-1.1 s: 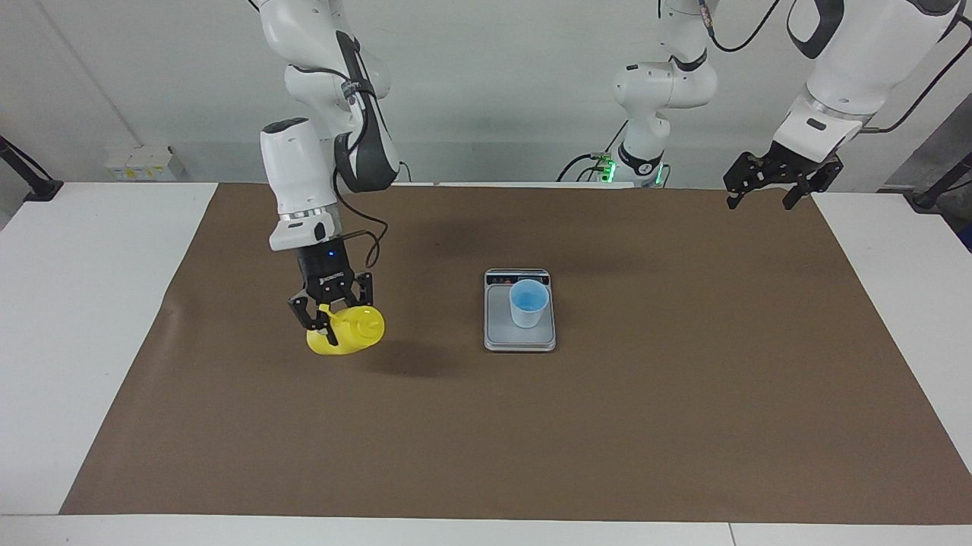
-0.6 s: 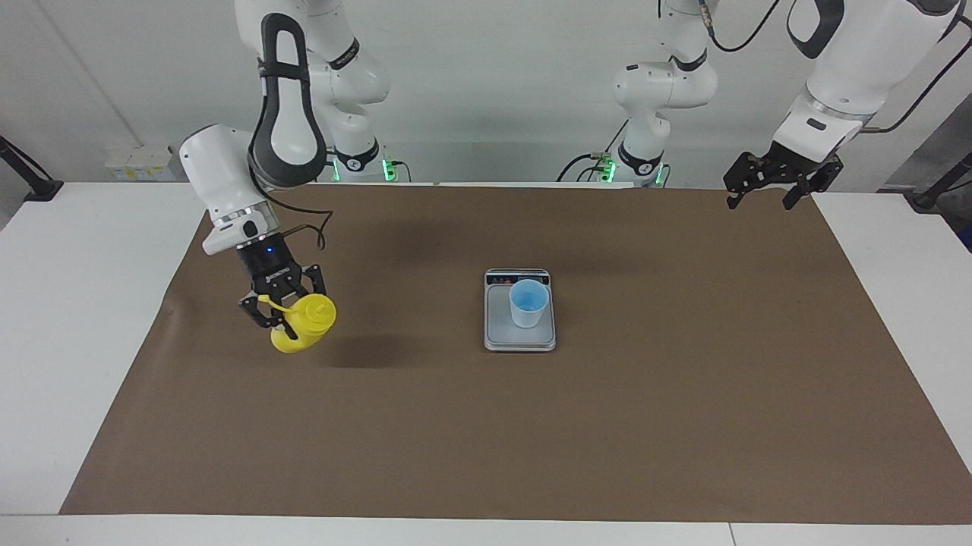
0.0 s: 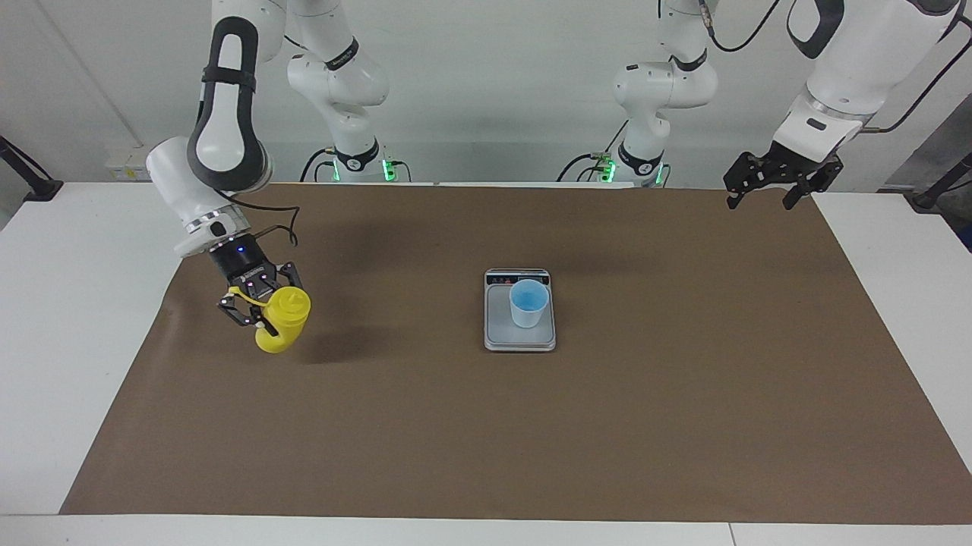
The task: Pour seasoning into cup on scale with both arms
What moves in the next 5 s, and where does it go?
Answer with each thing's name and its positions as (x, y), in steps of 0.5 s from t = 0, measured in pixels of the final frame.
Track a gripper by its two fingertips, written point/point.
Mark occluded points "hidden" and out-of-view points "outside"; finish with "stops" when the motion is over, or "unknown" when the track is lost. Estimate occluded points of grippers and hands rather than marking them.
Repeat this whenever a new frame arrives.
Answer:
robot's right gripper: (276, 335)/(296, 322) (272, 336)/(290, 322) (280, 338)/(296, 323) (263, 339)/(297, 308) (249, 335)/(286, 304) (234, 331)/(270, 303) (210, 322)/(246, 295) (182, 305)/(220, 277) (166, 296)/(211, 269) (167, 280)/(220, 261) (185, 260)/(240, 252)

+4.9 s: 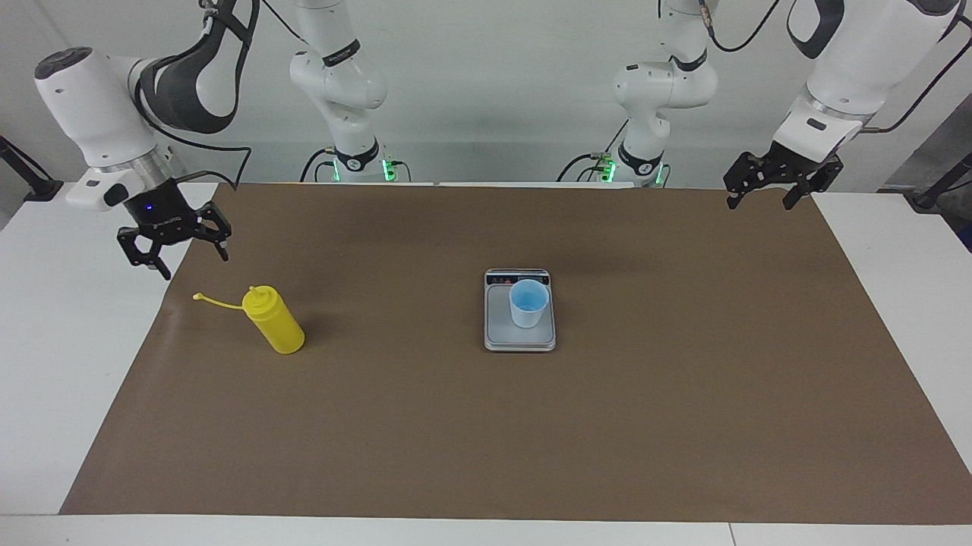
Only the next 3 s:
robot's right gripper: (182, 263)/(237, 254) (209, 239)/(266, 238) (224, 224)/(279, 227) (220, 213)/(273, 218) stops

